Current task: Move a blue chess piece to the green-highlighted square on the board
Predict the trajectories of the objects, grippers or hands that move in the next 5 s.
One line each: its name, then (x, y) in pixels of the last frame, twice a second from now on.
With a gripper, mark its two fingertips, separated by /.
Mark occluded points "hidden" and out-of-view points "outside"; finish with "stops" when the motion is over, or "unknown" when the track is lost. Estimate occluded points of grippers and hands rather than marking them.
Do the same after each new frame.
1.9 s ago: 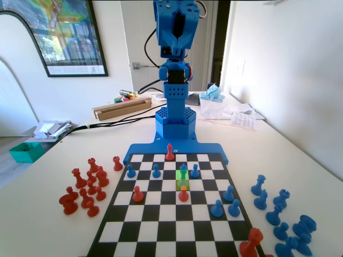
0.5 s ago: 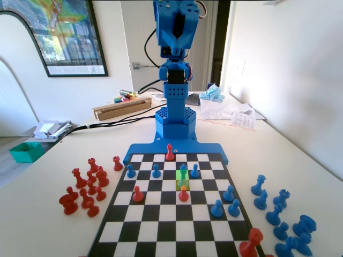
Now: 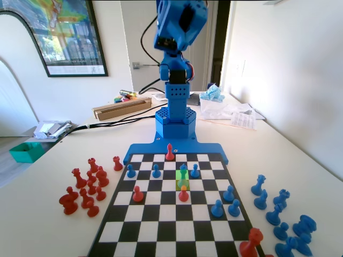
gripper: (181, 62)/(181, 62) (178, 77)/(178, 77) (179, 120)/(179, 119) (184, 147)/(193, 142) (184, 168)/(193, 162) (184, 178)/(192, 173) (182, 180)/(190, 175) (179, 184)/(187, 179) (182, 187)/(190, 182) (183, 187)/(185, 185) (181, 177)/(183, 176)

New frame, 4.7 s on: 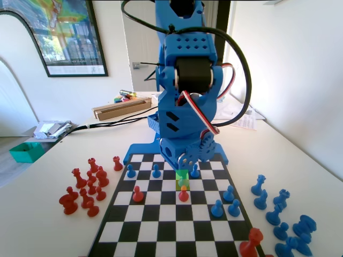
blue chess king: (183, 176) (183, 167) (183, 160) (183, 164) (182, 167) stops
gripper: (183, 186)/(185, 185) (183, 171)/(185, 170) (182, 169)/(184, 167) (182, 175)/(184, 173) (182, 176)/(185, 175) (182, 178)/(189, 174) (183, 163)/(191, 159) (193, 80)/(193, 80) (185, 35)/(185, 35) (175, 63)/(175, 63) (171, 68)/(171, 68)

